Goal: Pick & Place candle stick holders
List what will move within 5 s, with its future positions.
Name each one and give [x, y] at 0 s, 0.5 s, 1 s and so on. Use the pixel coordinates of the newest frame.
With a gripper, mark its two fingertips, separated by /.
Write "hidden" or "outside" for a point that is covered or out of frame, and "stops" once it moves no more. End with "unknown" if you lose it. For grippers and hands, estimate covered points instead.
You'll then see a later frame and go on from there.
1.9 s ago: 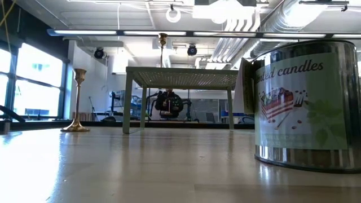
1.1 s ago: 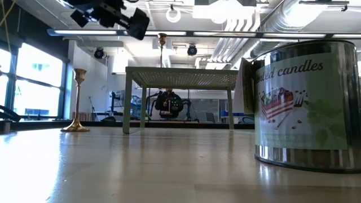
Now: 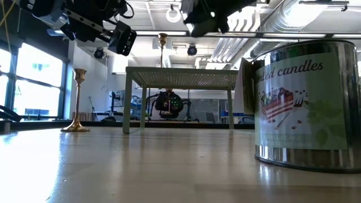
silver candle tin: [196, 3] [217, 38] [224, 53] [224, 59] [223, 61] [223, 62] [221, 62] stops
robot's left gripper: [117, 34]/[64, 7] [115, 34]/[62, 6] [122, 26]/[69, 1] [126, 24]/[75, 1] [127, 24]/[76, 2] [129, 27]/[79, 5] [129, 27]/[79, 5] [129, 27]/[79, 5] [129, 27]/[79, 5] [130, 29]/[81, 8] [130, 30]/[82, 8]
robot's right gripper: [185, 22]/[194, 31] [204, 44]/[211, 54] [212, 55]/[220, 63] [210, 65]/[218, 72] [210, 72]/[217, 78] [210, 75]/[218, 81] [207, 72]/[215, 78] [204, 67]/[212, 73] [207, 53]/[214, 61] [210, 35]/[217, 44] [225, 12]/[231, 22]

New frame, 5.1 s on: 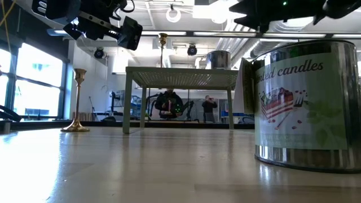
robot's left gripper: [130, 30]/[82, 8] [131, 36]/[84, 14] [137, 48]/[99, 25] [137, 48]/[100, 25] [138, 50]/[102, 26] [144, 53]/[113, 31] [148, 58]/[123, 42] [150, 64]/[131, 50] [149, 64]/[130, 49] stops
robot's right gripper: [229, 8]/[234, 19] [251, 7]/[249, 24] outside/[271, 20] [300, 3]/[307, 26] outside outside outside outside outside outside outside

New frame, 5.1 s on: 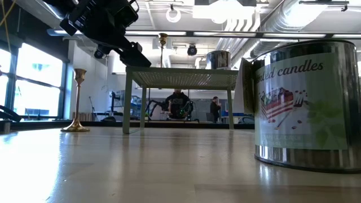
tall brass candlestick holder: hidden hidden hidden hidden hidden [337, 55] [305, 57] [246, 55] [200, 42] [176, 25] [171, 19]
robot's left gripper: [149, 64]/[129, 48] [148, 64]/[129, 48] [147, 63]/[126, 44] [145, 64]/[124, 45] [150, 55]/[128, 33] [160, 32]/[136, 11] [160, 25]/[139, 5] [164, 17]/outside [176, 29]/[161, 9] [183, 31]/[171, 12] [187, 37]/[178, 20]
robot's right gripper: outside outside outside outside outside outside [310, 19]/[315, 25] [253, 21]/[258, 27] [214, 9]/[218, 17] outside outside

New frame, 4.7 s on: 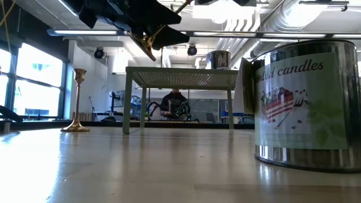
tall brass candlestick holder: [170, 18] [171, 19] [173, 21] [174, 24] [173, 23] [173, 24] [171, 22] [167, 13] [154, 4] [144, 1] [142, 1]
robot's left gripper: [187, 38]/[178, 21] [187, 37]/[178, 21] [183, 31]/[182, 29] [183, 32]/[182, 32] [181, 30]/[181, 30] [181, 32]/[181, 32] [181, 32]/[181, 32] [179, 23]/[179, 23] outside outside outside
robot's right gripper: outside/[199, 0] outside outside/[203, 1] outside/[203, 0] outside outside outside outside outside outside outside

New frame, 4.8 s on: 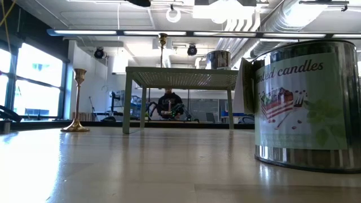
tall brass candlestick holder: [140, 0] [145, 3] [149, 6] [154, 8] [150, 13] [148, 19] [149, 24] [149, 29] [147, 35] [149, 39] [149, 38]
robot's left gripper: outside outside outside [163, 6]/[163, 5] [155, 15]/[155, 15] [156, 17]/[155, 17] [159, 25]/[159, 25] [156, 27]/[155, 27] [155, 36]/[155, 36] [157, 44]/[157, 43] [156, 41]/[156, 40]

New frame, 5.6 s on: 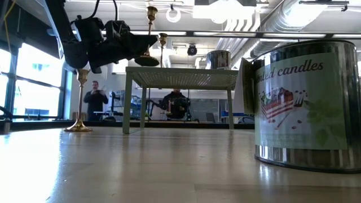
tall brass candlestick holder: [149, 37] [148, 34] [147, 36] [146, 38] [145, 39] [146, 39] [149, 44] stops
robot's left gripper: [156, 37]/[156, 37] [155, 34]/[155, 33] [150, 34]/[149, 34] [151, 38]/[151, 38] [151, 40]/[151, 40] [152, 41]/[152, 41] [155, 47]/[154, 46] [156, 49]/[155, 48] [156, 49]/[155, 48] [156, 53]/[155, 53] [157, 54]/[155, 52]

